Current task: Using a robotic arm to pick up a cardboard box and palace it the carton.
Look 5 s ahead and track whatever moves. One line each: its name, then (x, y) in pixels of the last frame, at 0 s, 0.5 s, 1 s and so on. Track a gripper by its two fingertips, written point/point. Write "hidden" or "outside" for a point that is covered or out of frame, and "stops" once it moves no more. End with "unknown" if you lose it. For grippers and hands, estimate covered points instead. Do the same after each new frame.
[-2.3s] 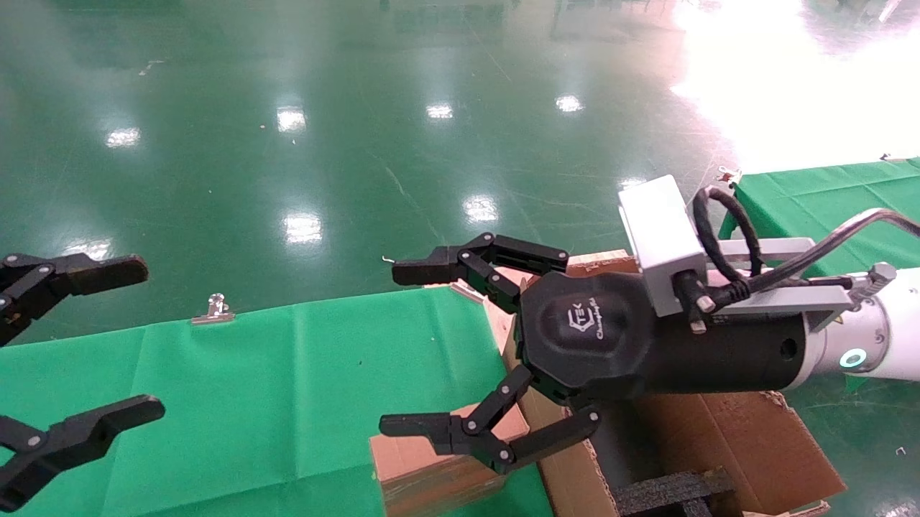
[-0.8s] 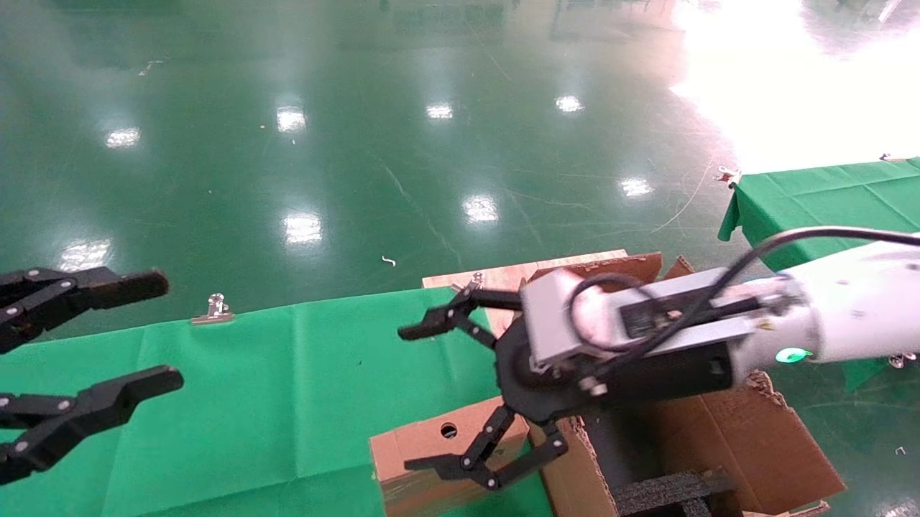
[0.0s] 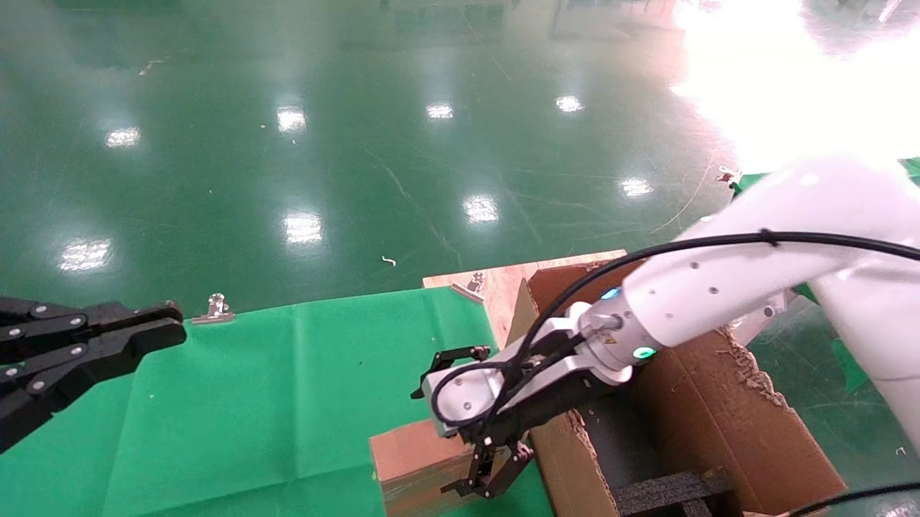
small brown cardboard box: (448, 460) (448, 460) (448, 460) (447, 461) (440, 429) (436, 283) (493, 232) (593, 263) (700, 307) (708, 303) (726, 327)
robot's left gripper: (106, 339)/(102, 319) (106, 332)/(104, 326) (106, 339)/(102, 319) (101, 364)/(90, 300) (87, 393)/(70, 283) (79, 404)/(60, 278) stops
robot's right gripper: (451, 475)/(425, 403) (462, 472)/(430, 407) (455, 466)/(426, 404) (450, 461)/(428, 414) (438, 423)/(428, 398) (440, 278)/(432, 256) (498, 219)/(492, 196) (644, 233)/(642, 211) (709, 288)/(707, 267) (712, 288)/(713, 270) (722, 302)/(735, 292)

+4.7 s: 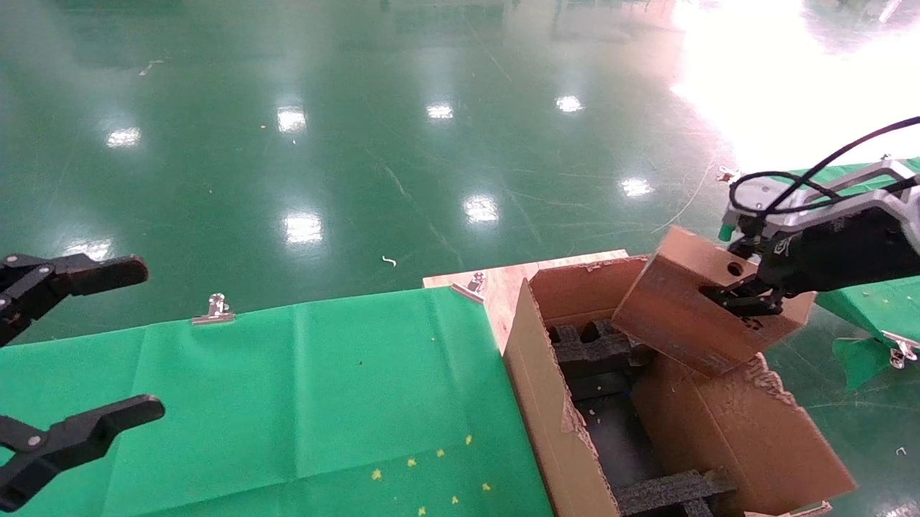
small brown cardboard box: (713, 302) (735, 343) (726, 378) (722, 383) (709, 393) (698, 403) (690, 410) (684, 411) (677, 413) (668, 417) (661, 421)
robot's right gripper: (716, 289)/(722, 273) (726, 316)/(741, 309) (719, 345)/(735, 341) (714, 356)/(730, 352) (702, 371)/(717, 367) (688, 387)/(702, 383) (678, 399)/(689, 396) (670, 399)/(679, 396) (668, 396)/(678, 393) (664, 388)/(684, 381) (638, 339)/(672, 323)

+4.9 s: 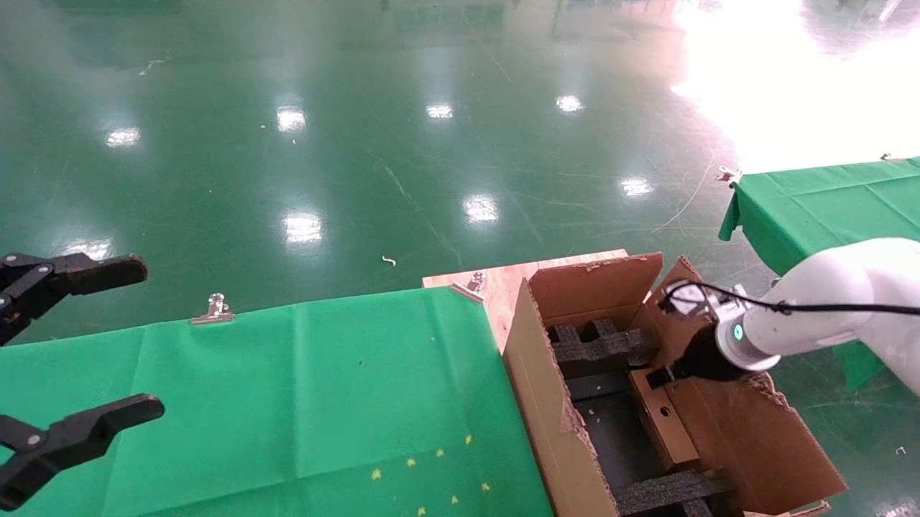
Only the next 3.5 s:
robot's right gripper: (648, 357)/(680, 343) (557, 274)/(592, 241) (470, 290)/(495, 237) (446, 310)/(469, 254) (412, 340)/(433, 274) (389, 365)/(406, 284) (390, 387)/(400, 283) (407, 400)/(411, 277)

